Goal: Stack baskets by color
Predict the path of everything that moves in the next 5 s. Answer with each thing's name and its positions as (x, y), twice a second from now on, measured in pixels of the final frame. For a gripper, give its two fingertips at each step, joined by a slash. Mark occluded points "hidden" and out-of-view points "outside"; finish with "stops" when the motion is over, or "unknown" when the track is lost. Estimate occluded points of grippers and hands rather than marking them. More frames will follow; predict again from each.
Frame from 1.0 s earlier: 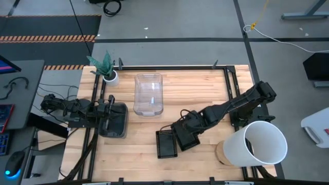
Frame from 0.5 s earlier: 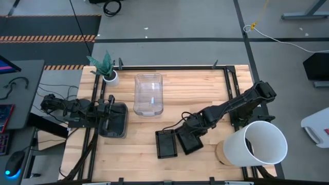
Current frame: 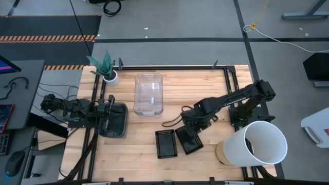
black plastic basket: (167, 144) (167, 144) (166, 144) (164, 145) (170, 142) (186, 137) (190, 141) stops
robot's right gripper: (198, 134)/(202, 132) (169, 133)/(171, 129) (164, 135)/(165, 129) (167, 133)/(167, 131) (166, 129)/(166, 129) (185, 123)/(185, 123) (186, 130)/(186, 130) (187, 131)/(186, 127) (184, 121)/(184, 116) (191, 113)/(191, 109) (199, 107)/(199, 103)

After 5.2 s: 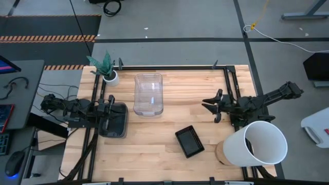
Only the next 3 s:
robot's right gripper: (202, 103)/(202, 100) (208, 95)/(209, 93) stops

